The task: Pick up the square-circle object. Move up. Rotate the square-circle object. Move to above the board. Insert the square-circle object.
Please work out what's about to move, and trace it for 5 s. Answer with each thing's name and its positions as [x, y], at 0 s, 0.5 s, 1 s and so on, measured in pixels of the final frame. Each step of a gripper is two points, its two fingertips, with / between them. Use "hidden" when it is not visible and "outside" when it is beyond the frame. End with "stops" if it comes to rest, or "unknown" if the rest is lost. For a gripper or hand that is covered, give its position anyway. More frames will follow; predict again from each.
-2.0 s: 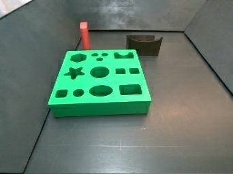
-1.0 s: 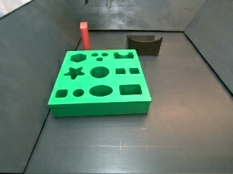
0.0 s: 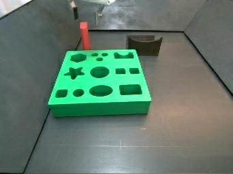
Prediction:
red square-circle peg: [85, 38] [85, 38] [87, 37] [87, 37] [86, 35] [87, 27] [92, 16] [98, 5] [101, 0] [100, 1] [100, 9]
gripper: [98, 24]/[78, 20] [98, 31]/[77, 29] [93, 33]/[81, 31] [92, 33]/[82, 32] [91, 30]/[82, 29] [90, 22]/[81, 21] [95, 10]/[85, 9] outside outside outside [107, 3]/[96, 2]

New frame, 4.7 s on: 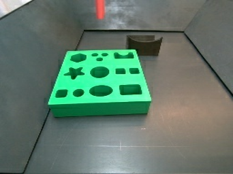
red square-circle peg: [100, 1] [101, 14] [102, 28] [102, 38] stops
gripper: outside [107, 10]/[96, 10] [108, 25]/[97, 24] [108, 34]/[98, 34] [114, 34]/[92, 34] [115, 20]/[91, 20] [114, 19]/[91, 17] [112, 21]/[93, 16] [109, 22]/[96, 15] [105, 22]/[100, 15] [102, 23]/[103, 15]

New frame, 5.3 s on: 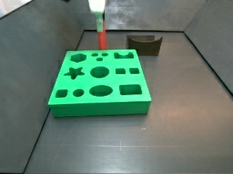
red square-circle peg: [102, 39] [102, 39] [104, 33] [106, 19] [109, 5] hidden hidden hidden hidden hidden hidden
gripper: [102, 31]/[103, 22] [102, 44]/[103, 34] [104, 36]/[105, 32] [107, 21]/[108, 16] outside outside outside outside outside outside outside

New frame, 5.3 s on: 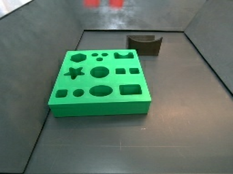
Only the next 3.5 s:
red square-circle peg: [103, 0] [74, 20] [71, 45] [69, 64] [65, 73] [61, 74] [63, 78] [67, 85]
gripper: outside [90, 22]/[67, 21] [85, 49]/[65, 50] [84, 68]/[66, 69] [78, 75]/[61, 77] [72, 75]/[55, 77] [74, 79]/[57, 80] [78, 88]/[62, 89]

